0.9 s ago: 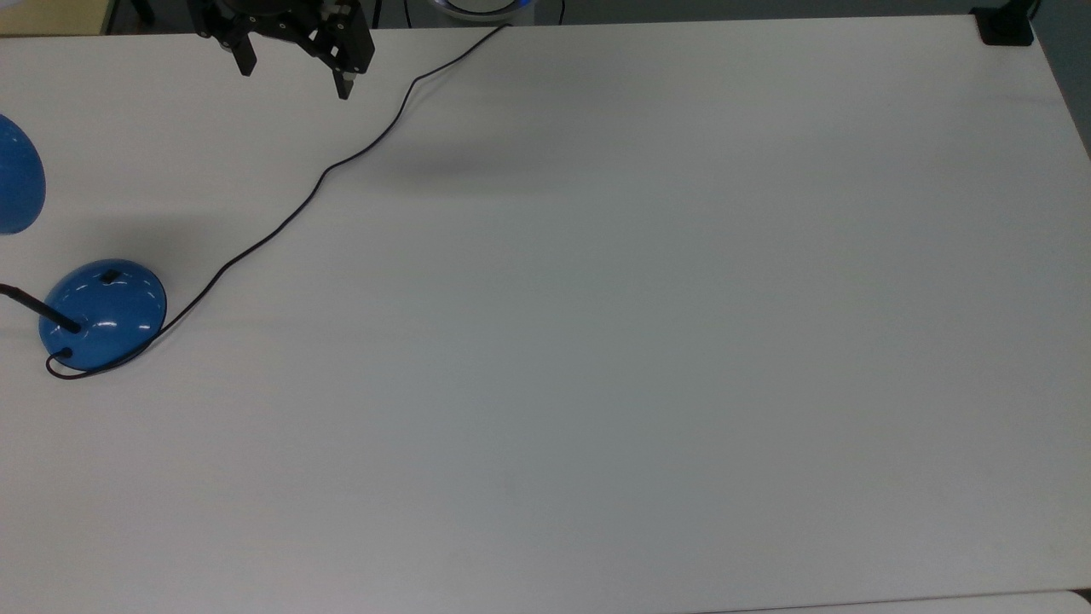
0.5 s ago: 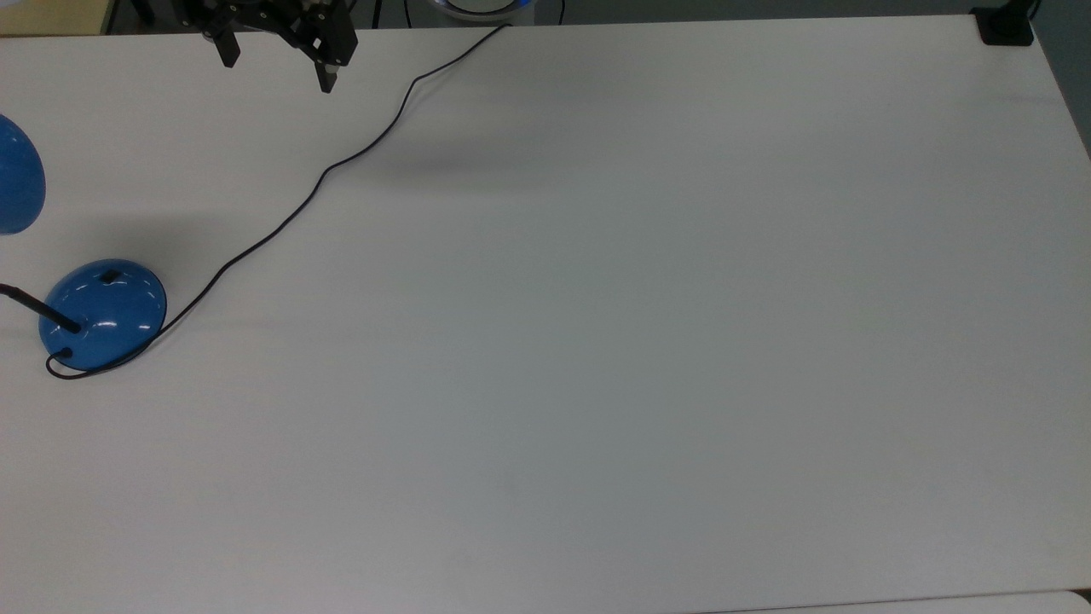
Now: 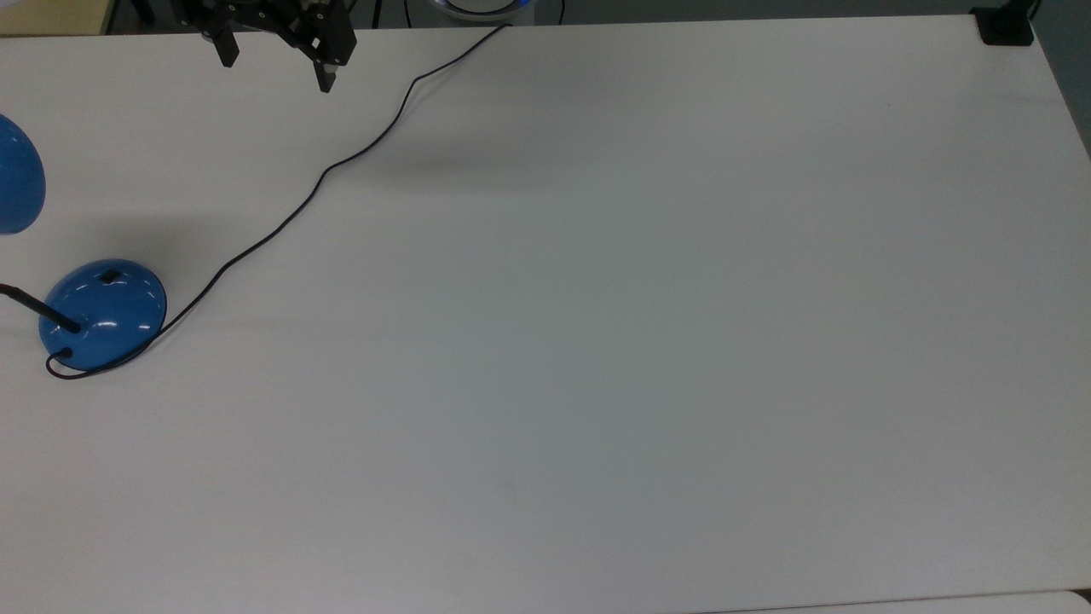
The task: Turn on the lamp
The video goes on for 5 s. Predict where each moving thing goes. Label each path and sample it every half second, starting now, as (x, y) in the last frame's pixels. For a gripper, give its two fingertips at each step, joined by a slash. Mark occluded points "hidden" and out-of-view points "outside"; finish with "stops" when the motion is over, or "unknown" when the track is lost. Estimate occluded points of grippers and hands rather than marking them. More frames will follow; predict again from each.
gripper: (235, 61)/(323, 83) (234, 63)/(320, 82) (244, 74)/(279, 80) (221, 131)/(222, 131) (173, 209)/(174, 209) (124, 249)/(125, 249) (119, 268)/(120, 268) (111, 273)/(111, 273) (104, 279)/(105, 279) stops

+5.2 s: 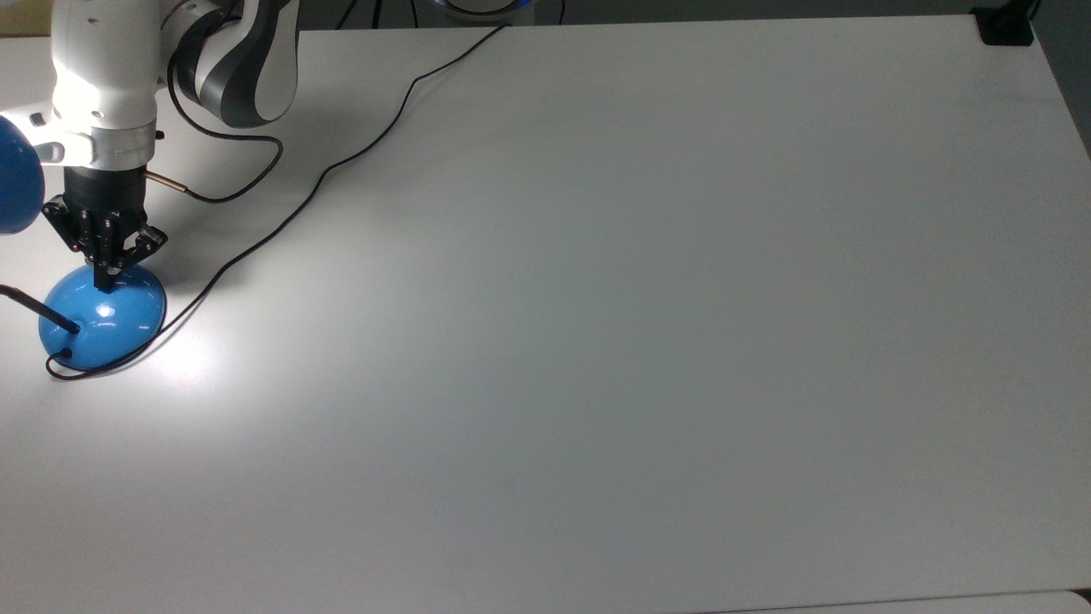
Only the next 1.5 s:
gripper: (102, 287)/(103, 287) (94, 285)/(95, 285) (119, 251)/(120, 251) (215, 184)/(217, 185)

